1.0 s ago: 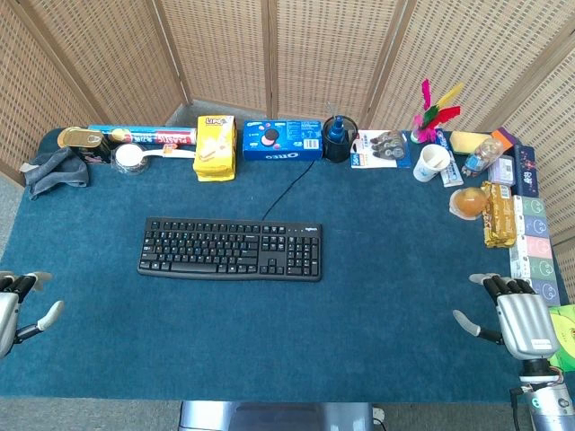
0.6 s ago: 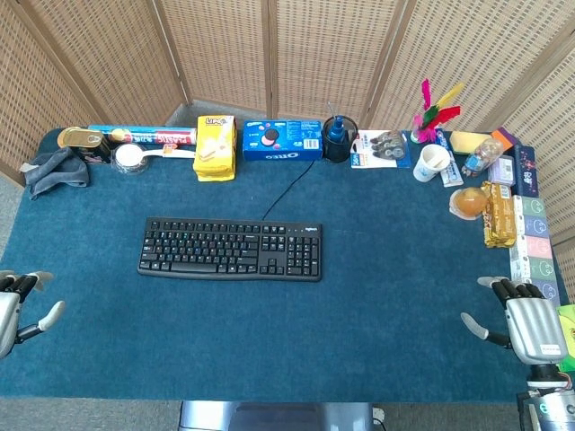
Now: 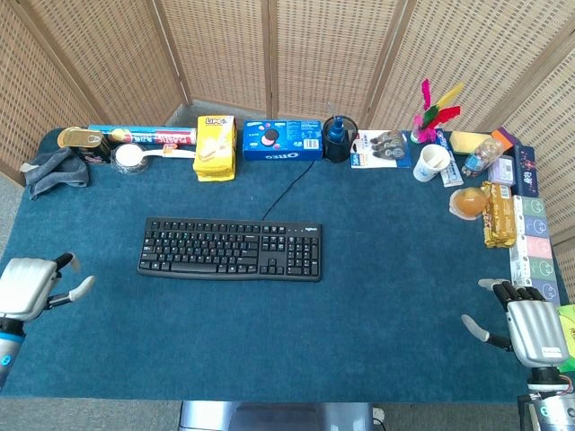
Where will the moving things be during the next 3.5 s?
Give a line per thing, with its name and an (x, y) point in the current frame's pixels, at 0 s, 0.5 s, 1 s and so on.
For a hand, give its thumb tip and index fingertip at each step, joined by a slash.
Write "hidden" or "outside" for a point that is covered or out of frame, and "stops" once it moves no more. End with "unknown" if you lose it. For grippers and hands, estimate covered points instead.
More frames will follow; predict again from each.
left robot hand: (93, 277)/(78, 271) (119, 249)/(102, 247) (146, 238)/(128, 239) (160, 235)/(142, 236) (165, 234)/(146, 237) (158, 233)/(141, 234) (120, 250)/(107, 247) (80, 279)/(67, 274)
right robot hand: (464, 316)/(480, 283) (464, 314)/(482, 284) (464, 313)/(482, 284) (464, 313)/(482, 284) (466, 314)/(485, 285) (467, 314)/(486, 284) (464, 309)/(482, 278) (458, 304)/(477, 273)

